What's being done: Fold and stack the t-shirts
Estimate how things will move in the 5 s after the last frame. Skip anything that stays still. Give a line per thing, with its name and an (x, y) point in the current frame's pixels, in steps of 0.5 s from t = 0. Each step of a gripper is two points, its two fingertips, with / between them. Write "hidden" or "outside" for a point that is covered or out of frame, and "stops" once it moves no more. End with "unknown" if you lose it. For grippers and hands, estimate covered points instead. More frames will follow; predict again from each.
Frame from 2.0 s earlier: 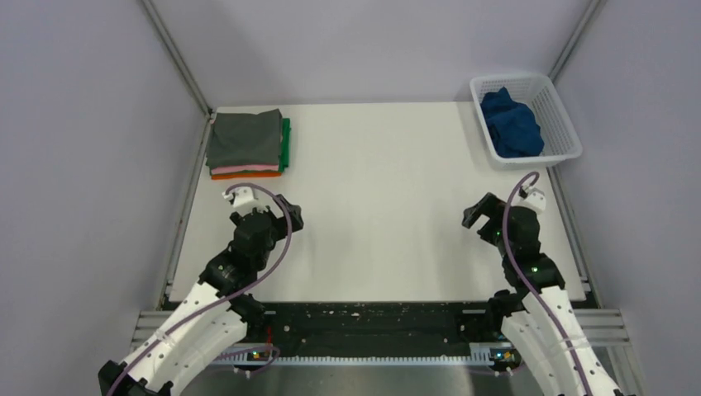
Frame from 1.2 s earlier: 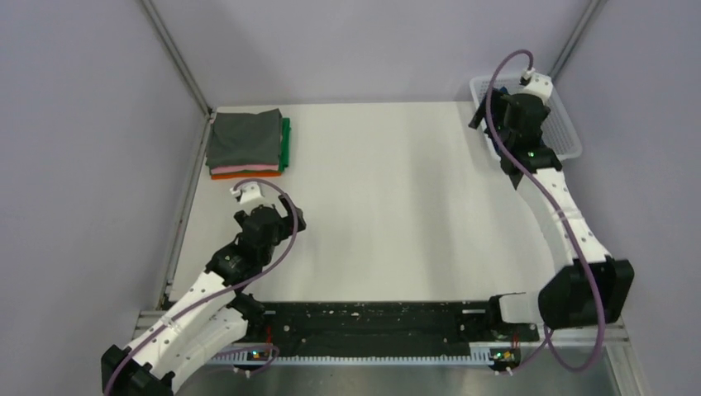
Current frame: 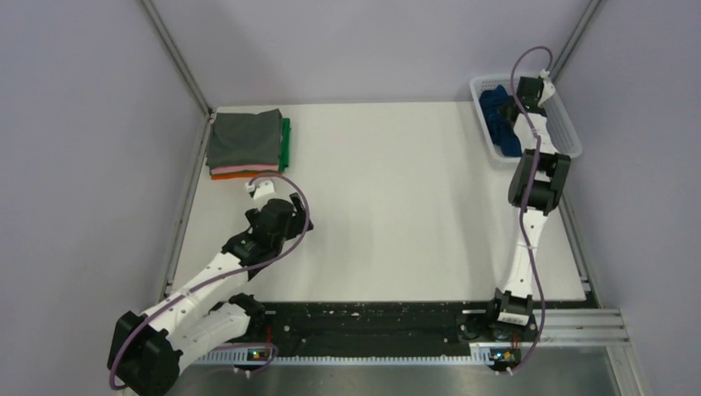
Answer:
blue t-shirt with Mickey print: (509, 124) (445, 74) (354, 160) (371, 214) (371, 214) (371, 214) (371, 217) (369, 219) (368, 215) (363, 179) (368, 221)
robot's left gripper: (277, 225)/(306, 214) (278, 216)/(306, 206) (266, 217)/(293, 205) (267, 231)/(293, 214) (279, 246)/(300, 230) (291, 246)/(307, 237) (301, 241)/(301, 241) (303, 233)/(303, 233) (298, 226)/(298, 226) (284, 157)/(284, 157) (218, 163)/(218, 163)
robot's right gripper: (501, 112)/(502, 113) (470, 34)/(470, 34) (389, 132)/(393, 132) (424, 181)/(453, 182) (359, 191)/(386, 183) (348, 188)/(374, 181) (349, 188)/(375, 179) (348, 182)/(363, 177) (382, 176)/(382, 176) (463, 96)/(463, 96) (552, 113)/(552, 113)

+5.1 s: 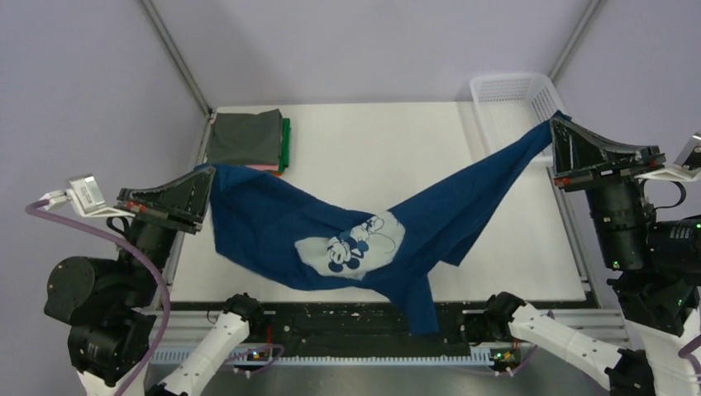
blue t-shirt with Mickey print: (369, 234) (359, 216) (364, 206) (364, 206) (364, 206) (367, 201) (365, 189) (360, 179) stops
robot's left gripper: (212, 162)/(212, 162) (265, 107)/(265, 107) (304, 101)/(304, 101) (312, 135)/(339, 129) (349, 216)/(378, 219) (330, 229)/(359, 225) (323, 175)/(350, 169) (302, 216)/(332, 211) (295, 258)/(319, 249) (301, 253)/(317, 245) (313, 249)/(313, 249)
robot's right gripper: (554, 115)/(554, 115) (511, 134)/(511, 134) (472, 164)/(472, 164) (460, 200)/(460, 200) (465, 205)/(488, 217) (465, 203)/(494, 215) (446, 206)/(474, 213) (435, 217)/(462, 222) (437, 219)/(466, 223) stops

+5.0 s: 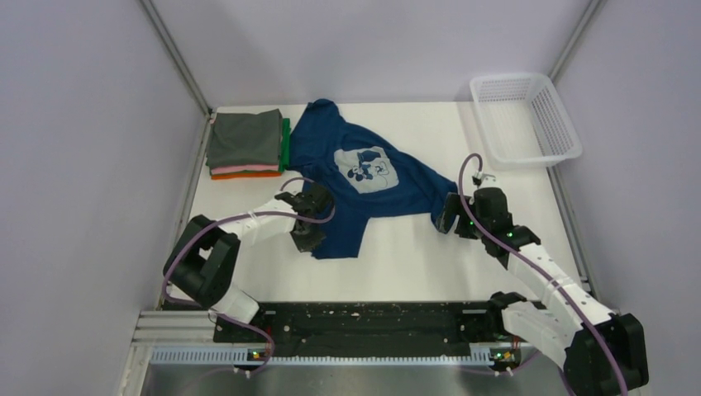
blue t-shirt with Mickey print: (358, 177) (357, 179) (357, 179) (353, 176) (342, 181) (334, 207) (343, 240) (369, 241) (375, 222) stops
robot's left gripper: (313, 249)/(313, 249) (309, 252)/(309, 252) (308, 252)/(308, 252) (301, 228)/(301, 228) (230, 143)/(230, 143) (125, 125)/(125, 125) (175, 81)/(175, 81) (278, 126)/(278, 126) (302, 117)/(302, 117) (308, 101)/(321, 97) (306, 126)/(332, 116)
robot's right gripper: (439, 220)/(468, 225) (429, 226)/(454, 230) (436, 225)/(450, 229) (443, 214)/(443, 214) (494, 148)/(494, 148) (560, 128)/(560, 128) (564, 128)/(564, 128) (494, 166)/(494, 166) (482, 160)/(482, 160) (483, 128)/(496, 134) (455, 132)/(484, 144)

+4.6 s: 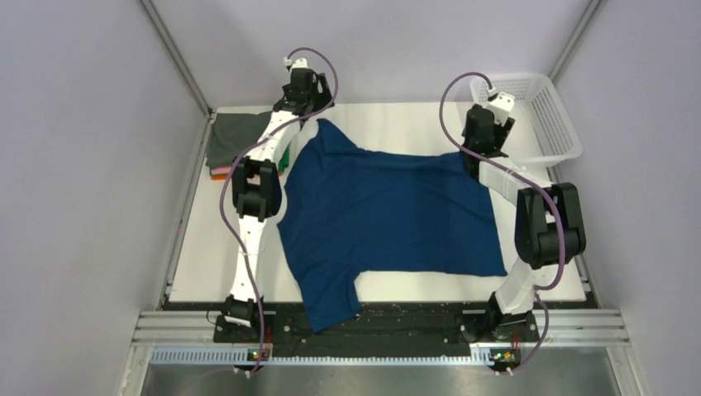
robot's left gripper: (305, 105)/(328, 98) (309, 136)/(335, 126) (308, 235)/(336, 226) (295, 253)/(322, 241) (306, 192)/(332, 179) (323, 164)/(336, 155) (318, 173)/(331, 164) (326, 161)/(336, 154) (334, 150)/(341, 144) (337, 145)/(338, 145) (348, 139)/(348, 139)
robot's right gripper: (480, 124)/(499, 132) (444, 144)/(472, 155) (421, 223)/(449, 231) (422, 242)/(450, 250) (424, 231)/(453, 236) stops

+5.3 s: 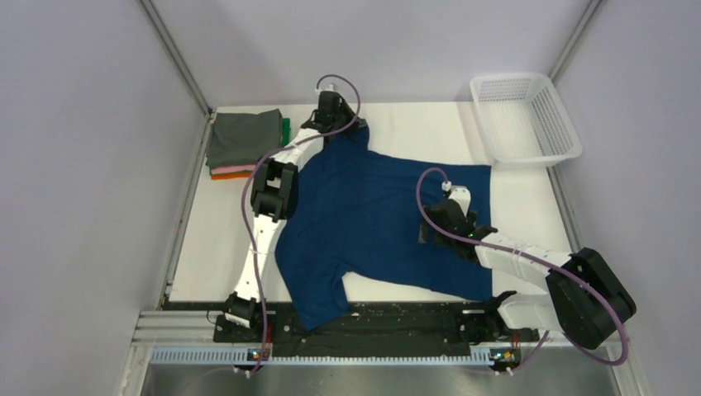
blue t-shirt with Mickey print: (373, 223) (373, 223) (373, 223) (372, 221) (370, 226) (374, 215) (377, 202) stops
robot's left gripper: (364, 124)/(365, 123) (366, 120)/(384, 110) (338, 129)/(362, 121) (322, 157)/(344, 145) (311, 170)/(334, 157) (327, 141)/(347, 129) (326, 125)/(343, 111) (341, 155)/(370, 150) (312, 291)/(342, 290) (312, 310)/(333, 309) (323, 309)/(323, 309)
robot's right gripper: (425, 232)/(455, 235) (425, 231)/(455, 234) (427, 224)/(457, 229) (437, 182)/(464, 193) (426, 169)/(451, 178) (424, 151)/(449, 160) (426, 140)/(450, 149) (451, 169)/(480, 180) (457, 211)/(486, 223) (459, 211)/(489, 224) (465, 222)/(492, 239)

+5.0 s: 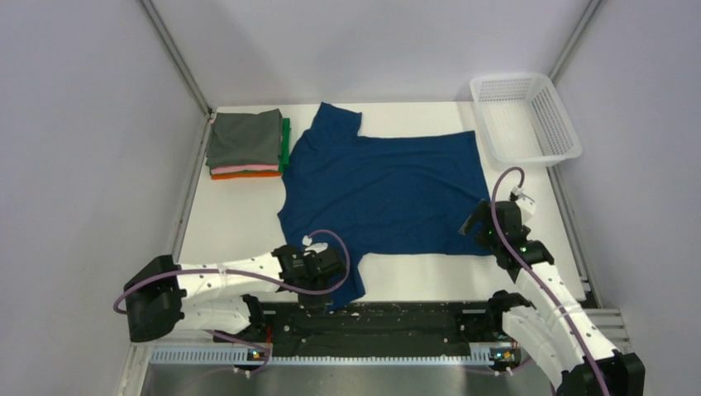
blue t-shirt with Mickey print: (377, 201) (376, 203) (376, 203) (376, 203) (376, 202) (378, 196) (376, 187) (375, 182) stops
robot's left gripper: (323, 309)/(323, 309) (318, 317)/(318, 317) (326, 307)/(326, 307) (326, 303)/(326, 303) (327, 295)/(327, 295) (336, 239)/(336, 239) (325, 196)/(325, 196) (322, 172)/(322, 172) (312, 170)/(320, 167) (308, 185)/(334, 176) (315, 217)/(338, 206)
robot's right gripper: (466, 226)/(492, 242) (475, 237)/(494, 259) (478, 242)/(492, 259) (486, 252)/(486, 252) (486, 249)/(486, 249) (480, 229)/(480, 229) (478, 203)/(478, 203) (477, 186)/(477, 186) (475, 180)/(477, 182) (436, 174)/(462, 186) (421, 196)/(447, 206)

